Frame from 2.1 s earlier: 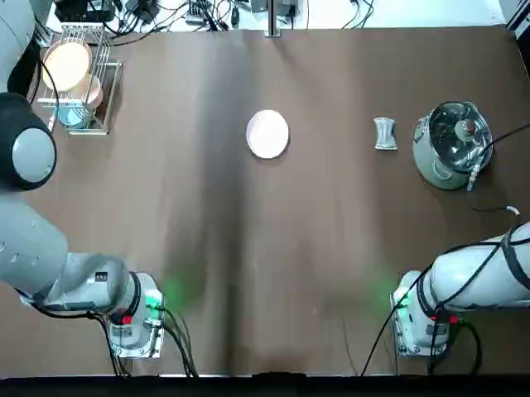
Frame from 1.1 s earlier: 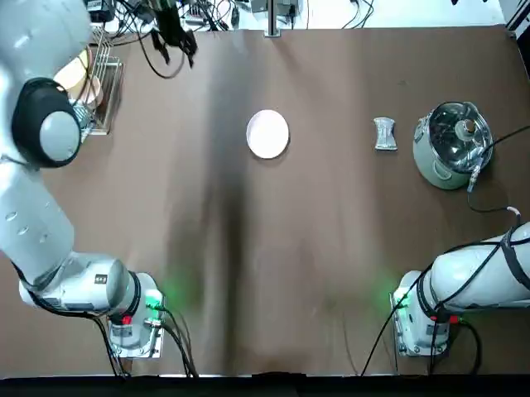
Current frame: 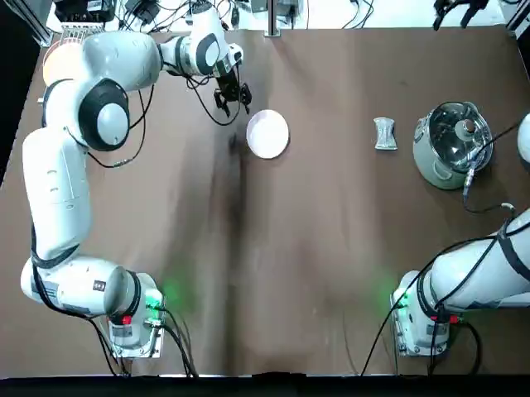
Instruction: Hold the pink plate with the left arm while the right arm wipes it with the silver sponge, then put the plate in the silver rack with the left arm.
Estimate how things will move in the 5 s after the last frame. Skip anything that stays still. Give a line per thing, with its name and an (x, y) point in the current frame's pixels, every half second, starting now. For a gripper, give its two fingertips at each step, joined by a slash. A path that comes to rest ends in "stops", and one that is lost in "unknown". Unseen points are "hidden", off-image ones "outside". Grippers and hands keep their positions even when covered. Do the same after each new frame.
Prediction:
silver sponge: (385, 134) (385, 134) (385, 134) (385, 134) (385, 135) (384, 136) (383, 133) (373, 114) (339, 99) (311, 105) (292, 121)
left gripper: (229, 117)/(248, 113) (236, 117)/(255, 111) (239, 123)/(254, 119) (241, 128)/(253, 127) (242, 132)/(252, 132) (242, 134)/(251, 134) (243, 136)/(251, 135) stops
right gripper: (436, 30)/(463, 26) (404, 61)/(427, 61) (393, 86)/(413, 86) (384, 111)/(401, 112) (381, 125)/(393, 126) (384, 130)/(391, 131) (384, 128)/(387, 129) (373, 109)/(376, 110) (340, 94)/(344, 96) (312, 100)/(316, 102) (293, 116)/(297, 117)

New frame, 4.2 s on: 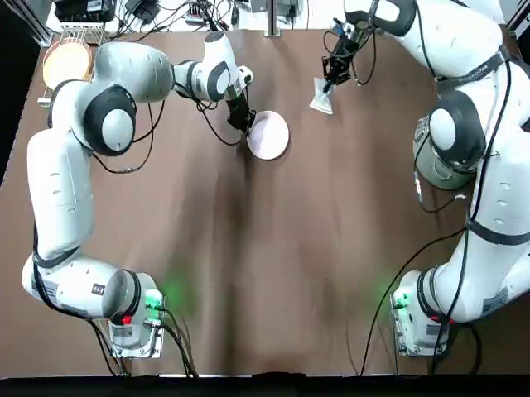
silver sponge: (322, 96) (303, 112) (284, 128) (266, 142) (261, 139) (264, 131) (271, 134) (269, 143) (267, 138) (269, 132) (271, 138)
right gripper: (324, 91)/(327, 93) (305, 107)/(308, 108) (286, 122)/(289, 124) (268, 136)/(271, 138) (262, 135)/(265, 136) (266, 126)/(269, 128) (271, 131)/(275, 132) (269, 142)/(272, 143) (267, 137)/(271, 138) (270, 130)/(273, 131) (271, 136)/(275, 137)

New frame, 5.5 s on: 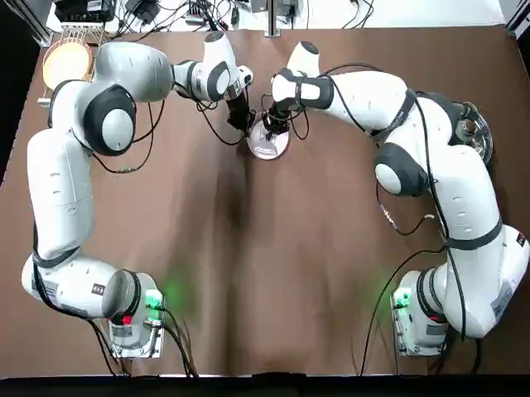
pale pink plate: (268, 136) (268, 134) (249, 117) (230, 99) (206, 81) (153, 65) (103, 51) (74, 57) (52, 58) (46, 64) (51, 67)
silver sponge: (266, 141) (271, 136) (305, 128) (340, 121) (372, 115) (380, 123) (388, 130) stops
left gripper: (247, 136)/(249, 136) (246, 136)/(249, 135) (227, 118)/(230, 117) (207, 99)/(210, 98) (182, 80)/(185, 78) (127, 61)/(131, 59) (76, 45)/(79, 43) (45, 54)/(49, 51) (22, 58)/(26, 55) (16, 65)/(19, 62) (21, 67)/(24, 64)
right gripper: (267, 138)/(270, 140) (272, 130)/(275, 131) (305, 123)/(309, 124) (340, 116)/(344, 116) (372, 110)/(376, 111) (380, 116)/(387, 118) (388, 118)/(399, 121) (401, 81)/(423, 84) (433, 22)/(460, 22) outside outside

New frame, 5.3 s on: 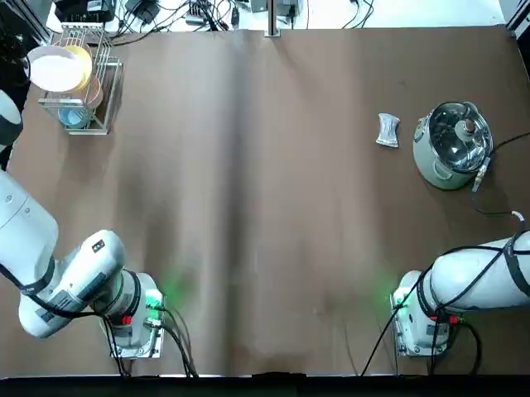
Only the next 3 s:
pale pink plate: (55, 69) (59, 69) (66, 69) stops
left gripper: (25, 68)/(28, 65) (25, 69)/(29, 59) (27, 65)/(33, 47) (30, 58)/(38, 40) outside outside outside

